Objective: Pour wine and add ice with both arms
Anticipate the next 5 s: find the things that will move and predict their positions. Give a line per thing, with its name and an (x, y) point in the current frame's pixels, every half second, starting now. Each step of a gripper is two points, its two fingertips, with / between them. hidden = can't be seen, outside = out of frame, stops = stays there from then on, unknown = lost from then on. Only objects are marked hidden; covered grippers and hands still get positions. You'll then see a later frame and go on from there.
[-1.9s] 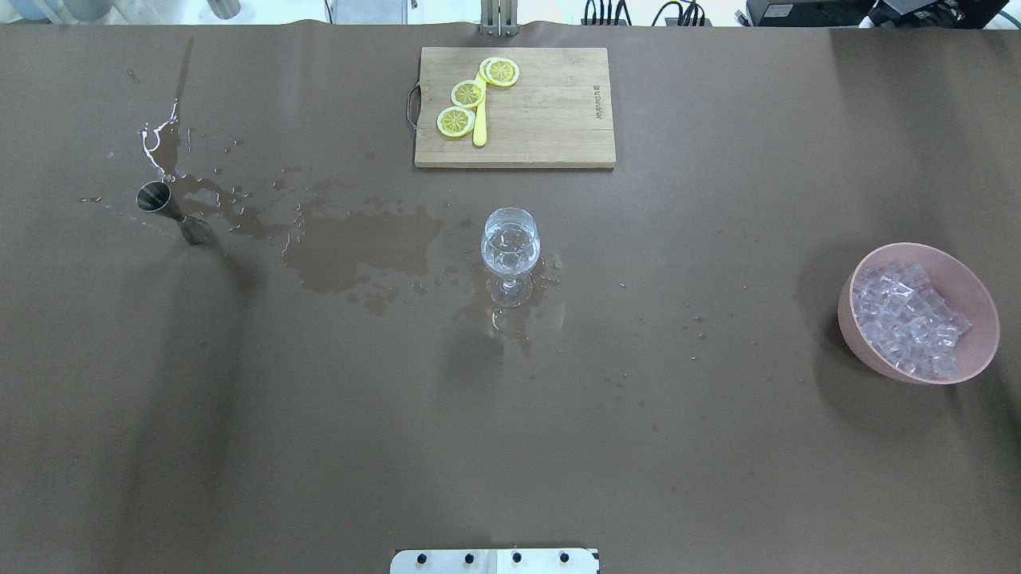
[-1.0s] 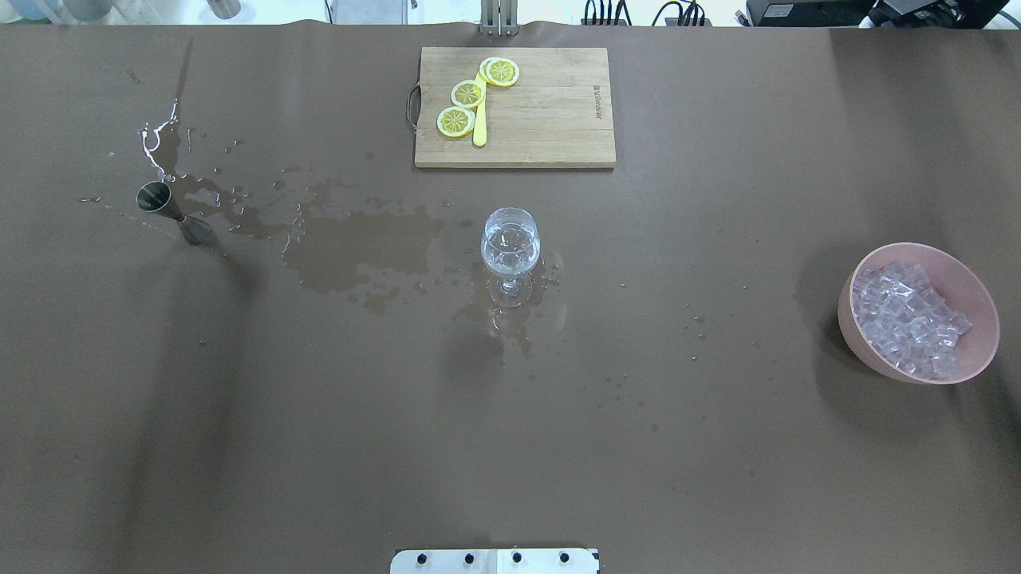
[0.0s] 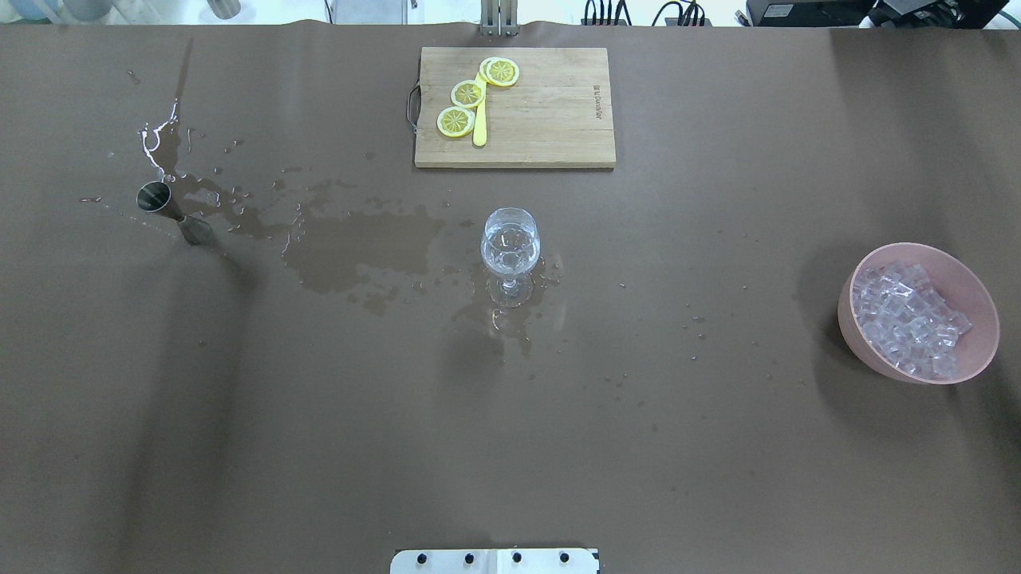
robot's left gripper: outside outside outside outside outside outside outside outside (33, 164)/(75, 192) (73, 178)/(114, 209) (113, 203)/(152, 231)

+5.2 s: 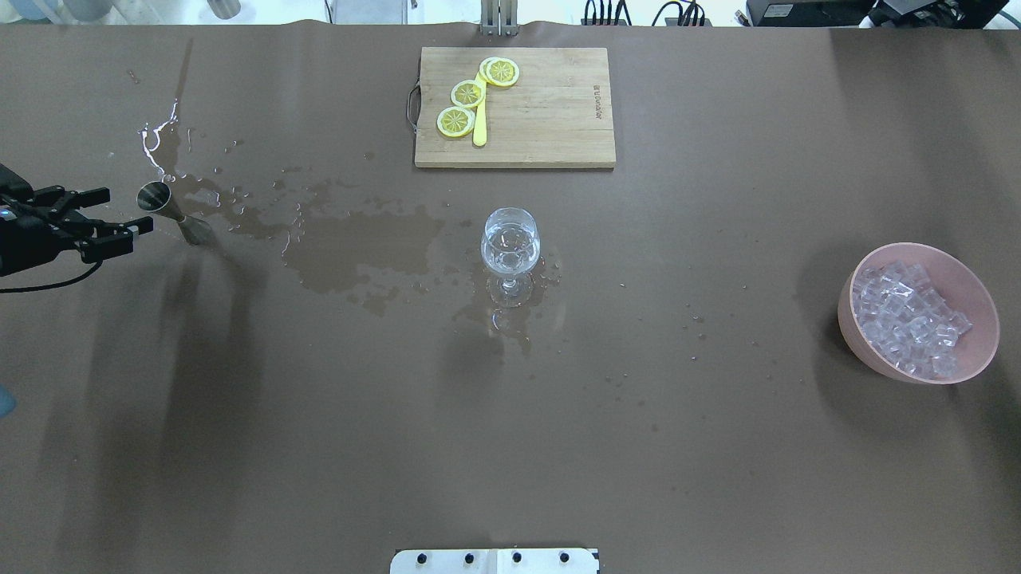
robot's left gripper: (115, 199)/(155, 227) (142, 200)/(184, 227) (145, 200)/(189, 226) (161, 201)/(203, 225) (175, 212)/(211, 234) (178, 214)/(204, 230) (171, 210)/(199, 226) (174, 208)/(202, 223) (174, 205)/(202, 219) (174, 201)/(203, 215) (180, 195)/(204, 206)

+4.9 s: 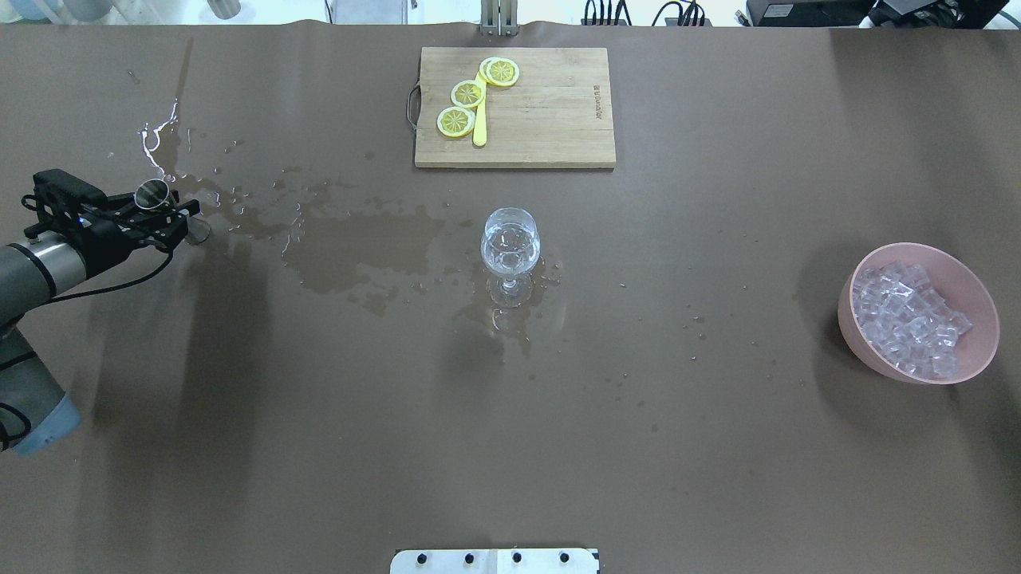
steel jigger: (172, 210) (169, 203) (173, 189) (199, 163) (242, 139) (286, 120) (353, 187) (399, 223) (418, 229) (440, 231) (457, 222)
robot's left gripper: (180, 195)/(205, 207) (186, 195)/(197, 200) (191, 188)/(201, 193) (217, 162)/(227, 166) (268, 139)/(279, 143) (301, 113)/(313, 117) (359, 159)/(370, 166) (418, 205)/(430, 213) (434, 204)/(447, 213) (454, 201)/(466, 212) (469, 197)/(481, 209)

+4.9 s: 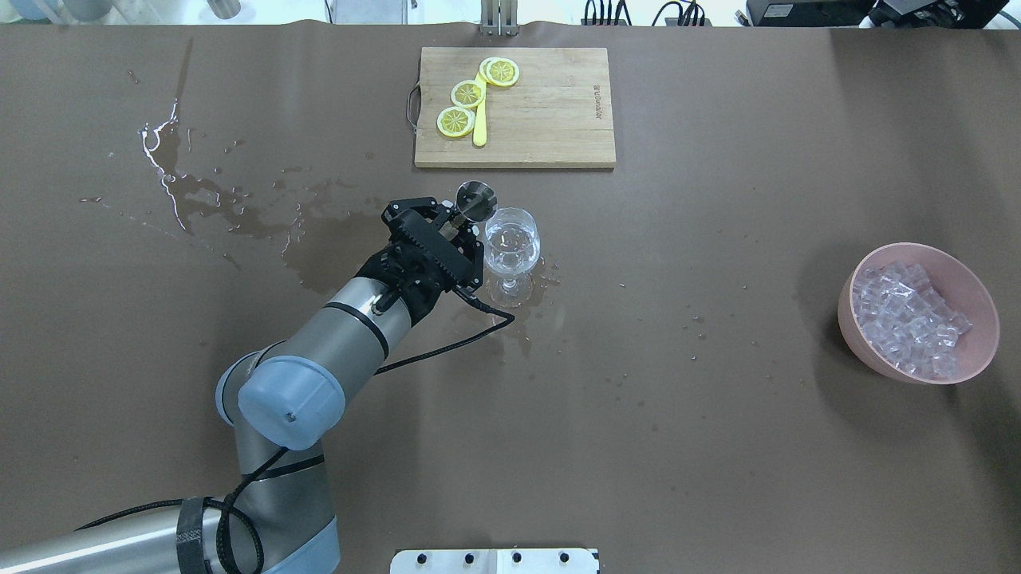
steel jigger: (456, 223) (462, 215) (462, 205) (461, 195) (459, 192) (459, 187) stops
robot's left gripper: (468, 198)/(480, 209) (474, 192)/(485, 204) (478, 178)/(488, 191) (469, 168)/(478, 181) (461, 167)/(468, 180) (461, 162)/(468, 176) (456, 161)/(462, 174) (457, 155)/(462, 169) stops

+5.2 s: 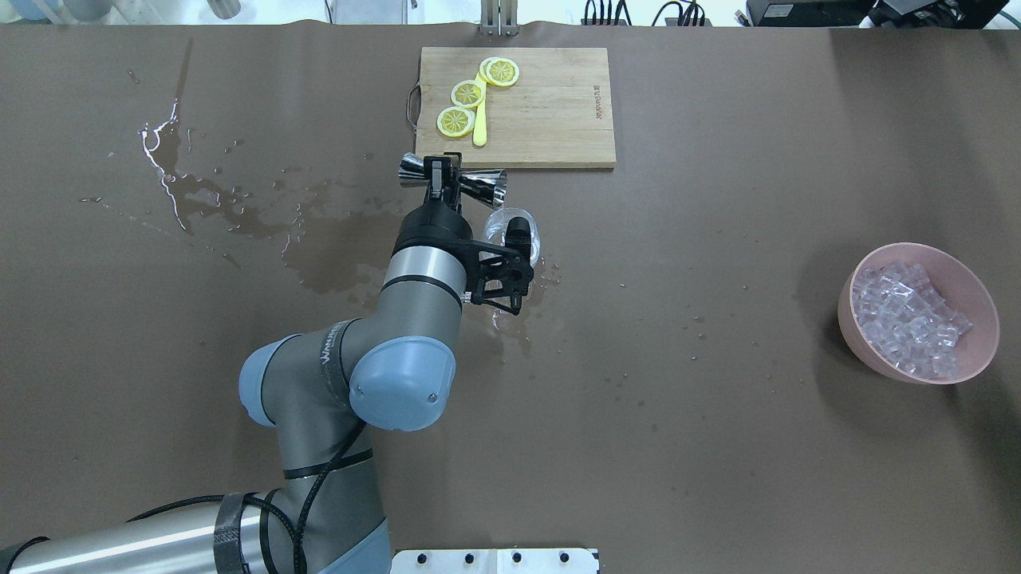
steel jigger: (455, 180) (456, 176) (452, 172) (398, 167) (353, 163) (203, 135) (139, 161) (97, 159) (83, 152) (89, 150) (93, 151)
robot's left gripper: (454, 154)/(455, 168) (454, 150)/(454, 165) (454, 140)/(457, 155) (417, 133)/(428, 146) (334, 138)/(349, 147) (225, 123)/(240, 127) (155, 151)/(168, 152) (106, 159)/(119, 160) (89, 143)/(103, 143) (96, 142)/(110, 142) (99, 144)/(112, 144)
robot's right gripper: outside outside outside outside outside outside outside outside (1016, 185)/outside (1005, 190)/outside (1004, 193)/outside

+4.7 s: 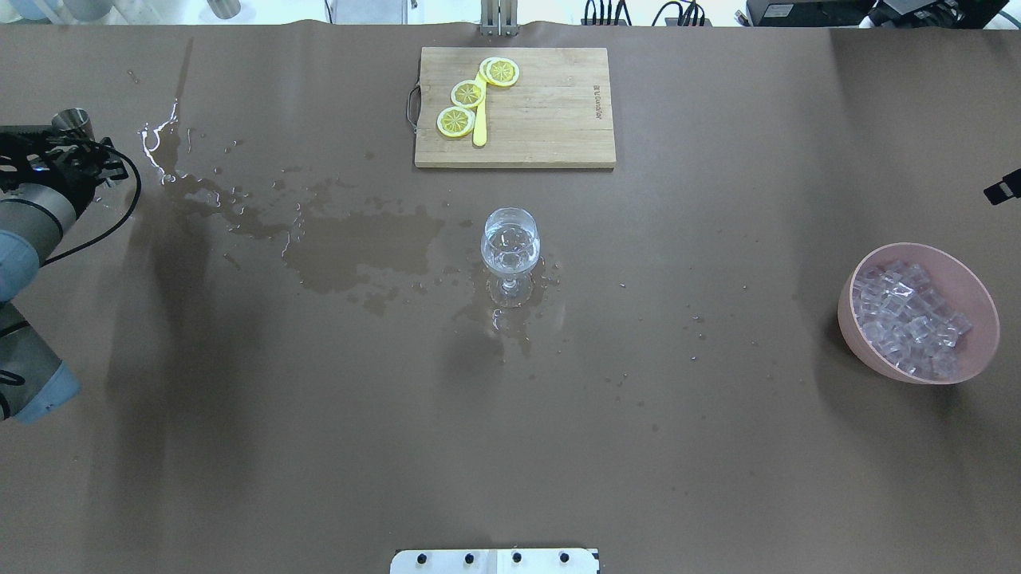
robot's left gripper: (98, 143)/(111, 143) (99, 145)/(113, 145) (92, 147)/(122, 147) (96, 150)/(132, 150) (67, 171)/(125, 173) (7, 206)/(60, 207) outside outside outside outside outside
robot's right gripper: (1003, 192)/outside (1005, 194)/outside (1009, 198)/outside (1013, 202)/outside (1014, 201)/outside (1008, 197)/outside (961, 231)/outside (952, 298)/(1011, 279) (940, 324)/(997, 304) (925, 334)/(979, 312) (912, 334)/(960, 313)

